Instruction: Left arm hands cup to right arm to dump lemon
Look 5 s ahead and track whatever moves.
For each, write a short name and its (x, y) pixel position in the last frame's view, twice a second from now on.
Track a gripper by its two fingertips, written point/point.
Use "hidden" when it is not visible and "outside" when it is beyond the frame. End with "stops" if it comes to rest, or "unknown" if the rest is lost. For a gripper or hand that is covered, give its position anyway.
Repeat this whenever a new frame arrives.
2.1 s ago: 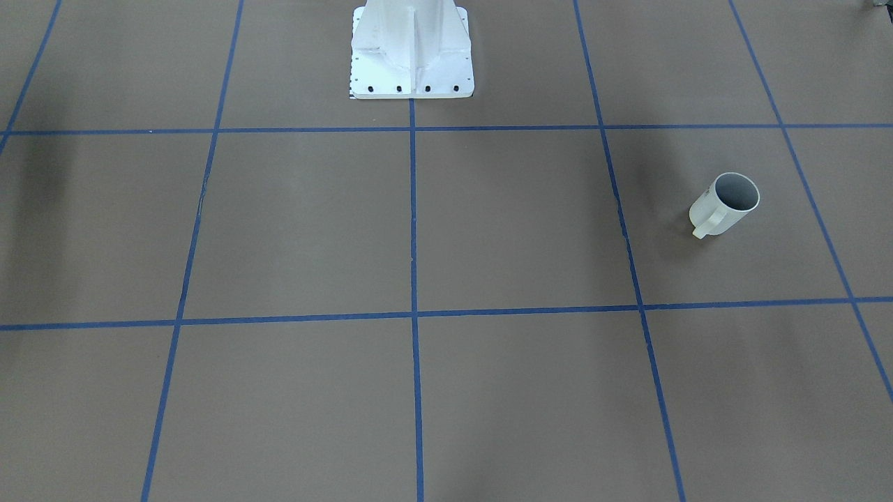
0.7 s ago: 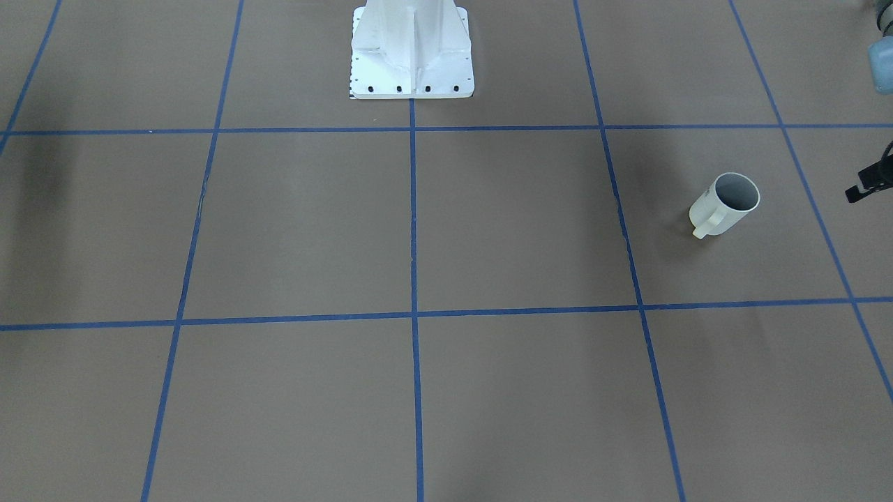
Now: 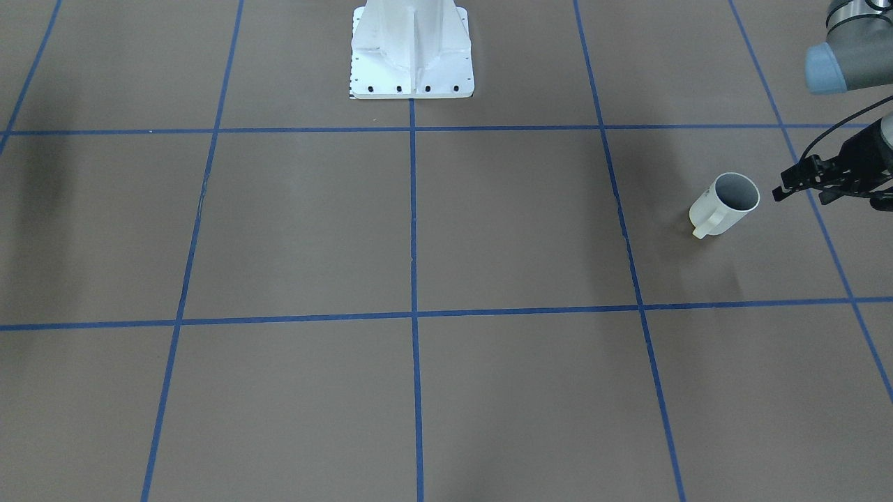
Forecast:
white mug: (724, 204) (724, 204) (724, 204) (724, 204) (696, 213) (650, 228) (603, 243) (542, 259) (473, 271) (432, 276) (425, 275)
yellow-green lemon: hidden hidden hidden hidden hidden hidden hidden hidden (473, 275) (435, 277) (428, 276)
robot's left gripper: (820, 201)/(776, 198) (795, 200)/(751, 195) (782, 204)/(740, 199) (773, 205)/(738, 200) (755, 204)/(747, 203) (727, 205)/(725, 204) (665, 229)/(664, 229) (573, 247)/(571, 248) (491, 257)/(489, 258) (454, 255)/(452, 256) (447, 254)/(444, 255)
robot's right gripper: outside outside outside outside outside outside outside (49, 254)/outside (152, 274)/(91, 305) (264, 246)/(206, 275) (343, 210)/(288, 237)

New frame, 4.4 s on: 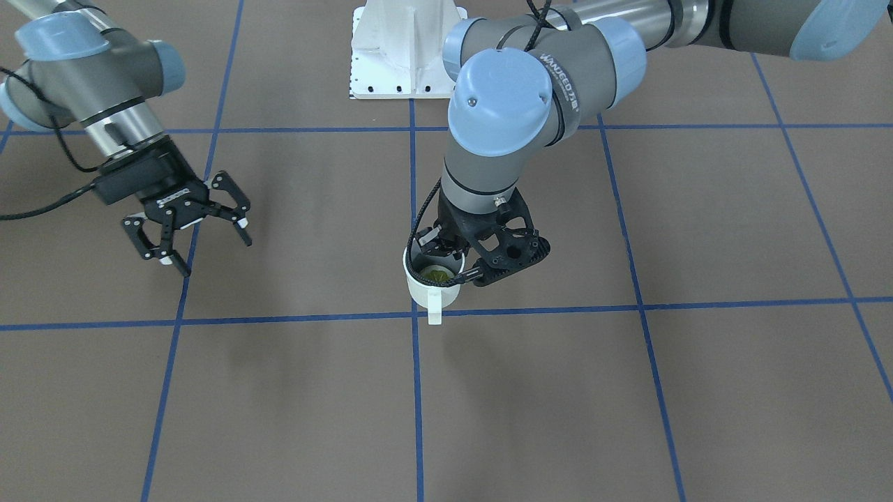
white mug: (434, 276) (427, 275) (419, 274) (410, 265) (401, 255) (393, 245) (386, 235) (383, 230) (383, 225) (381, 222) (378, 219)
yellow-green lemon: (437, 278) (429, 276) (422, 275) (412, 267) (403, 256) (396, 246) (388, 237) (386, 231) (385, 227) (384, 223) (381, 219)
robot's left gripper: (459, 256)/(457, 257) (447, 254)/(445, 255) (445, 254)/(442, 255) (434, 245)/(432, 246) (424, 235)/(422, 236) (415, 225)/(413, 226) (407, 215)/(405, 216) (407, 208)/(405, 209) (406, 206)/(404, 207) (403, 203)/(401, 204) (400, 199)/(398, 200)
robot's right gripper: (243, 254)/(184, 284) (329, 217)/(274, 244) (386, 199)/(331, 224) (403, 212)/(348, 232) (409, 216)/(353, 235) (412, 219)/(355, 238) stops

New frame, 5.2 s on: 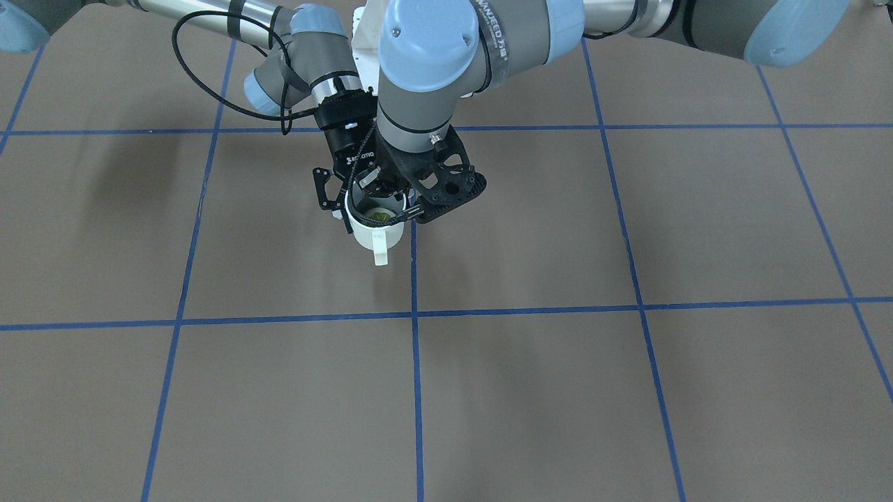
white mug: (377, 218) (377, 218) (377, 217) (378, 216) (347, 221) (251, 236) hidden hidden hidden hidden hidden
robot's left gripper: (399, 197)/(397, 198) (399, 197)/(396, 198) (399, 196)/(397, 197) (401, 191)/(391, 196) (422, 163)/(366, 183) (449, 173)/(390, 196) (463, 191)/(407, 215) stops
robot's right gripper: (409, 224)/(352, 241) (409, 223)/(352, 241) (408, 224)/(351, 241) (407, 227)/(356, 242) (399, 230)/(348, 245) (308, 250)/(254, 264) (133, 255)/(77, 266) outside outside outside outside

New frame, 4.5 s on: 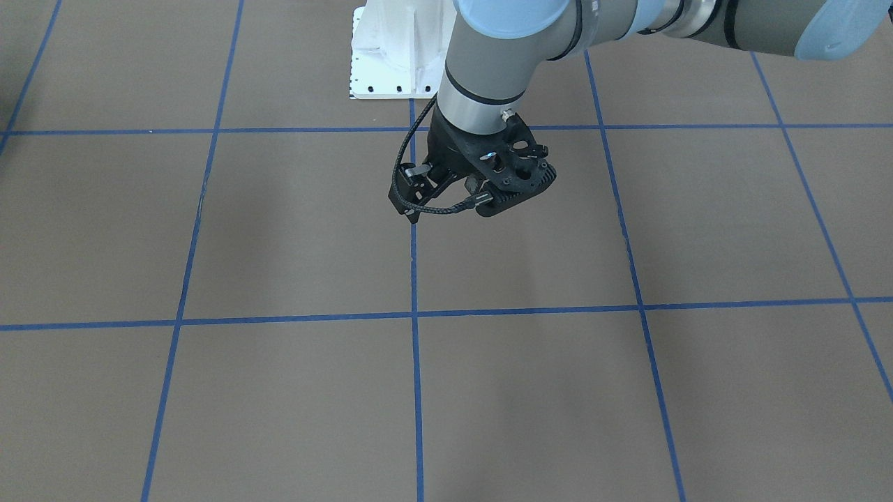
robot's left gripper: (467, 197)/(412, 221) (466, 196)/(410, 220) (465, 196)/(408, 220) (468, 199)/(411, 223) (464, 195)/(405, 218) (468, 196)/(408, 219) (462, 192)/(400, 214) stops

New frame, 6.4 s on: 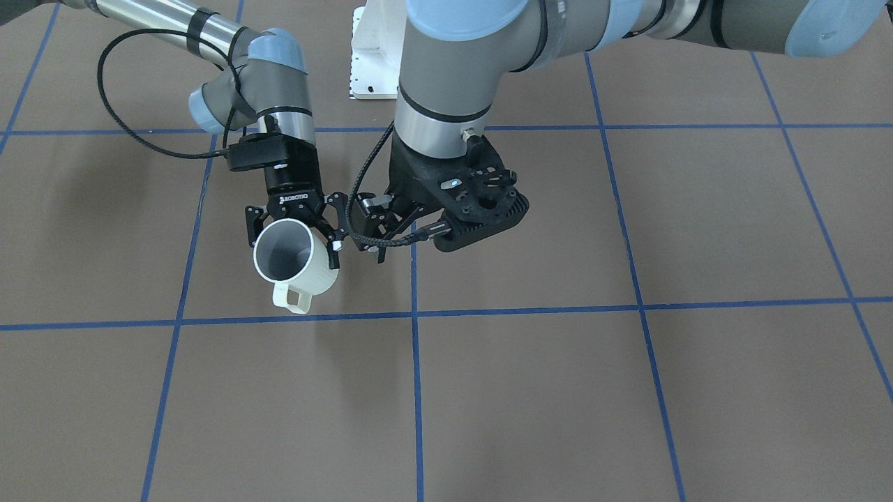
white mug: (296, 261) (339, 250) (361, 245) (363, 245) (362, 245) (362, 244) (363, 241) (363, 241) (364, 241) (363, 240) (355, 236)
robot's left gripper: (444, 236)/(379, 261) (429, 243)/(363, 268) (418, 224)/(356, 246) (411, 205)/(357, 220) (407, 204)/(356, 218) (407, 211)/(368, 223) (403, 216)/(374, 225) (398, 216)/(377, 222) (394, 217)/(380, 221) (388, 218)/(386, 219) (384, 215)/(382, 216)
robot's right gripper: (328, 279)/(275, 287) (374, 262)/(319, 268) (391, 261)/(336, 266) (391, 262)/(336, 267) (391, 261)/(336, 266) (391, 258)/(335, 263) (392, 256)/(337, 261) (393, 256)/(338, 260) (393, 255)/(338, 260) (393, 256)/(337, 260) (386, 258)/(325, 262)

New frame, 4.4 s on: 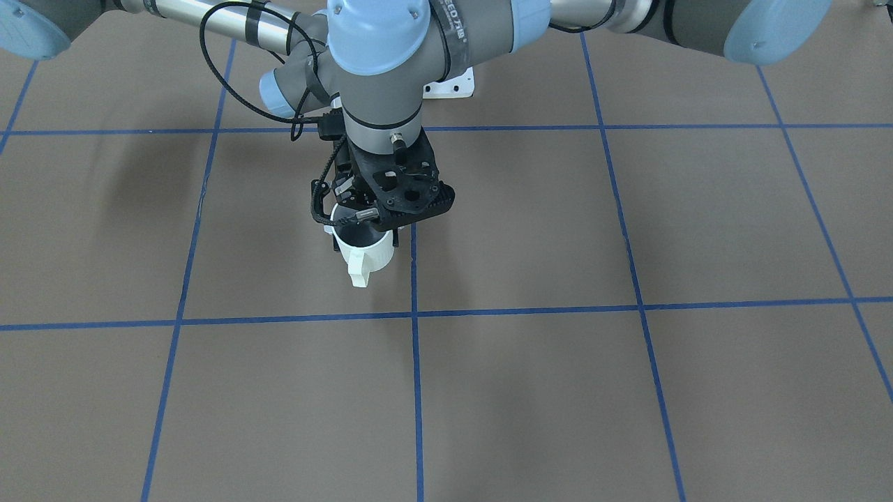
white mug: (364, 241) (356, 237) (352, 238) (395, 238) (494, 233) (577, 231) (654, 230) (731, 229) (745, 220) (745, 214) (736, 212)
robot's left gripper: (388, 218)/(386, 219) (385, 216)/(383, 217) (379, 214)/(377, 215) (400, 216)/(398, 216) (515, 214)/(513, 214) (621, 230)/(619, 231) (712, 238)/(710, 238) (770, 223)/(768, 223) (782, 208)/(781, 208) (774, 204)/(772, 204) (767, 204)/(766, 204)
robot's right gripper: (393, 256)/(338, 260) (390, 256)/(328, 260) (379, 263)/(319, 266) (379, 270)/(319, 275) (341, 301)/(279, 310) (232, 338)/(168, 350) (95, 328)/(32, 341) outside outside stops

